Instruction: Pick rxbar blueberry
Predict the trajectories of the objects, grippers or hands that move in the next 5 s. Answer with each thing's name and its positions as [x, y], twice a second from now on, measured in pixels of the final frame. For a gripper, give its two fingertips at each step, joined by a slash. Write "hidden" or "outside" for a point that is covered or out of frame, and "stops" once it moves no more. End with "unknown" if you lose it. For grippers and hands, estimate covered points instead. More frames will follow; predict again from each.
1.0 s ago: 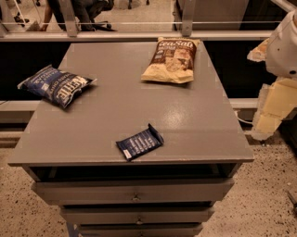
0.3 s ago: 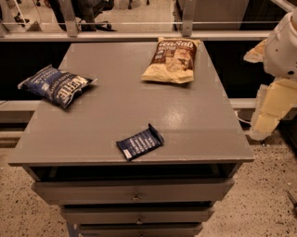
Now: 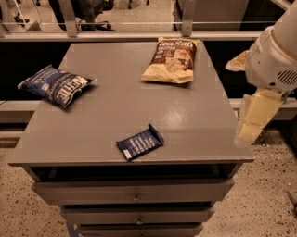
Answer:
dark blue RXBAR snack bar: [140, 143] [140, 143] [140, 143] [140, 143] [140, 143] [140, 143] [140, 143] [140, 143] [141, 144] [141, 132] [135, 113]
robot gripper: [241, 144]/[226, 68] [213, 161]/[193, 83] [186, 171]/[167, 94] [166, 174]/[148, 102] [153, 174]/[136, 106] [145, 171]/[131, 112] [139, 165]/[128, 118] [136, 161]/[126, 126] [136, 160]/[128, 137] [134, 142]/[129, 123] [129, 121]/[124, 103]

